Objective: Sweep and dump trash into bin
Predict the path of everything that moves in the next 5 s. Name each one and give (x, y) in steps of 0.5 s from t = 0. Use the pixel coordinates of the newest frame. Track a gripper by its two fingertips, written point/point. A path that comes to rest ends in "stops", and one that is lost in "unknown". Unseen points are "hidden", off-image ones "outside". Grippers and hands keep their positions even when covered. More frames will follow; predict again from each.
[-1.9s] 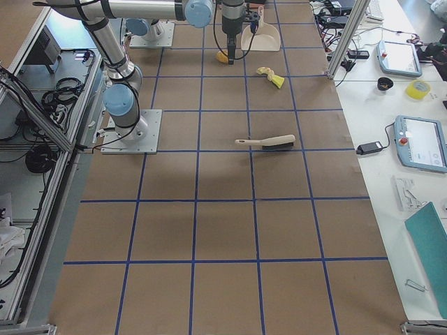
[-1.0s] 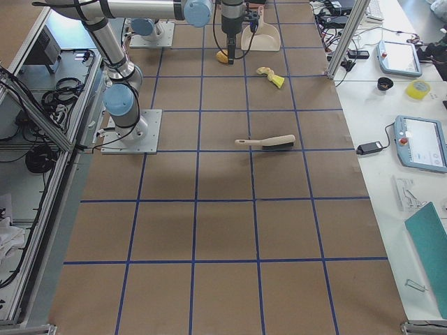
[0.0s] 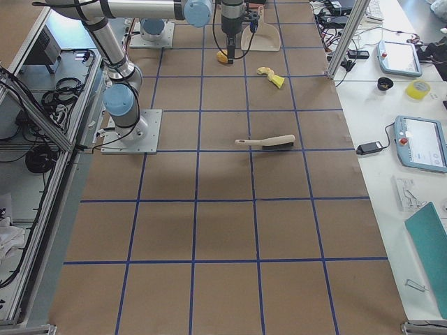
robot's left gripper: outside outside outside outside (258, 0)/outside (261, 6)/(276, 6) (259, 13)/(273, 13) (254, 16)/(268, 16) (252, 17)/(266, 17) (252, 17)/(264, 18) (255, 19)/(261, 19)
robot's right gripper: (231, 51)/(230, 64) (230, 50)/(230, 64) (230, 51)/(231, 65) (235, 66)/(237, 80) (248, 91)/(252, 105) (250, 103)/(255, 118) (253, 115)/(257, 131) (251, 127)/(256, 143) (247, 135)/(252, 151) stops

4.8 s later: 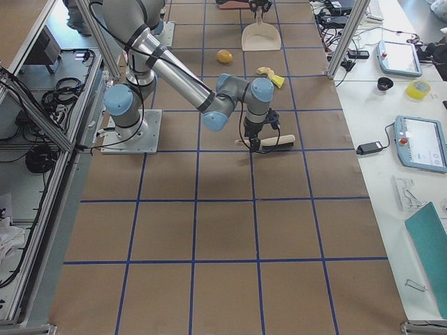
beige hand brush with black bristles: (270, 142) (270, 142) (270, 142) (270, 142) (271, 140) (273, 130) (274, 118) (269, 97) (268, 85) (267, 80) (263, 73)
beige dustpan: (261, 36) (262, 35) (267, 32) (275, 32) (279, 38) (275, 43) (271, 48) (269, 52) (270, 55) stops
yellow sponge piece: (278, 81) (278, 81) (278, 81) (278, 81) (278, 81) (278, 81) (278, 81) (280, 81) (278, 80) (275, 76) (271, 68)
robot's left gripper: (254, 18)/(262, 19) (258, 19)/(263, 19) (263, 16)/(268, 16) (269, 12)/(274, 12) (271, 19)/(276, 19) (268, 25)/(273, 24) (261, 27)/(266, 28) (261, 31)/(266, 31) (262, 33)/(267, 33) stops
robot's right gripper: (247, 138)/(251, 152) (246, 139)/(250, 153) (246, 141)/(249, 152) (246, 143)/(248, 150) (248, 143)/(249, 148) (252, 132)/(253, 136) (251, 104)/(251, 108) (246, 88)/(246, 92) (249, 85)/(249, 88) (248, 80)/(249, 84) (242, 71)/(243, 75)

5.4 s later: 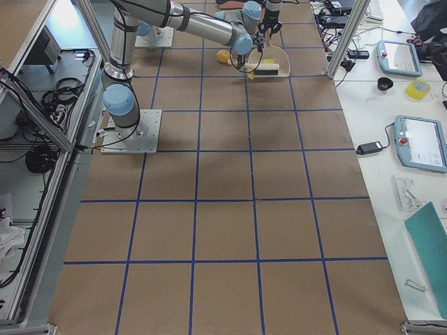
beige hand brush with black bristles: (261, 68) (262, 64) (263, 65) (263, 66) (262, 68) (253, 68) (243, 68) (236, 67) (233, 65) (229, 63) (224, 62)
beige dustpan: (269, 60) (268, 63) (267, 64) (266, 64) (264, 62) (254, 50) (245, 38) (238, 30) (234, 31) (231, 34) (230, 38)
yellow sponge piece: (268, 63) (268, 63) (268, 64) (267, 64) (265, 62) (256, 50) (247, 37) (240, 30) (235, 31) (232, 33) (231, 38)
robot's left gripper: (264, 39)/(269, 39) (264, 43)/(269, 43) (263, 45)/(269, 45) (263, 47)/(268, 47) (262, 42)/(268, 43) (259, 29)/(264, 29) (247, 15)/(252, 16) (233, 9)/(238, 10) (227, 10)/(232, 11) (227, 14)/(232, 15) (226, 18)/(231, 19)
robot's right gripper: (238, 65)/(238, 69) (240, 60)/(240, 63) (242, 57)/(242, 60) (237, 54)/(237, 58) (241, 63)/(240, 66) (236, 70)/(235, 73) (222, 67)/(221, 71) (213, 57)/(212, 60) (212, 57)/(211, 60) (208, 56)/(207, 59) (202, 55)/(201, 58)

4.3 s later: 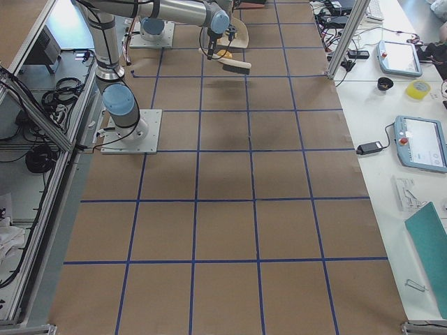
beige hand brush with black bristles: (231, 64) (226, 62) (222, 61) (221, 58) (224, 52) (227, 47) (230, 45) (240, 51) (249, 58) (257, 73) (264, 92)
beige dustpan: (231, 32) (230, 36) (229, 41) (229, 43) (229, 44) (230, 46) (232, 46) (238, 38) (244, 30) (246, 19) (248, 6)
orange potato-like lump: (224, 57) (225, 56) (225, 56) (226, 55) (226, 52) (226, 51) (228, 49) (234, 40) (241, 32) (243, 21) (243, 10)
small croissant piece: hidden hidden (217, 47) (217, 47) (217, 48) (217, 49) (221, 49) (227, 41) (233, 32) (236, 21) (238, 8)
yellow sponge piece: (232, 31) (231, 36) (231, 40) (231, 43) (232, 43) (234, 44) (237, 45) (242, 37) (247, 30) (250, 18) (252, 6)
robot's left gripper: (227, 12)/(232, 13) (227, 17)/(232, 18) (226, 19)/(231, 20) (226, 23)/(231, 23) (226, 24)/(231, 24) (228, 28)/(233, 29) (230, 30)/(236, 31) (233, 28)/(239, 29) (241, 15)/(246, 15) (242, 5)/(247, 5) outside
robot's right gripper: (210, 57)/(209, 60) (204, 55)/(204, 58) (200, 55)/(199, 58) (200, 49)/(198, 52) (205, 45)/(204, 48) (207, 38)/(206, 42) (208, 37)/(207, 40) (216, 41)/(215, 44) (229, 53)/(228, 56) (234, 68)/(234, 71) (241, 86)/(241, 89)

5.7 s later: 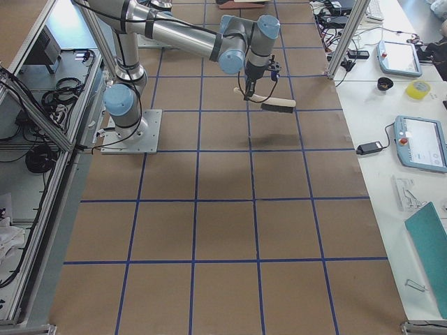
beige hand brush with black bristles: (270, 102) (271, 115) (272, 128) (272, 135) (271, 136) (269, 137) (268, 137) (267, 136) stops
robot's right gripper: (249, 100)/(249, 104) (253, 114)/(254, 118) (250, 126)/(251, 130) (249, 132)/(249, 136) (248, 133)/(248, 137) (246, 135)/(246, 139) (246, 135)/(246, 139) (246, 134)/(247, 140) (247, 133)/(247, 141) (248, 130)/(249, 141) (253, 121)/(254, 135)

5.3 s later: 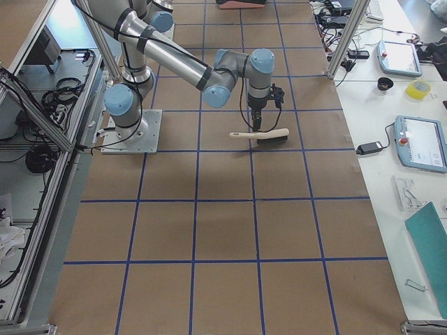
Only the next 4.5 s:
robot's right gripper: (254, 114)/(255, 130) (249, 94)/(249, 109) (247, 85)/(248, 100) (245, 81)/(246, 96) (242, 68)/(243, 82) (235, 60)/(236, 75) (230, 58)/(232, 72) stops

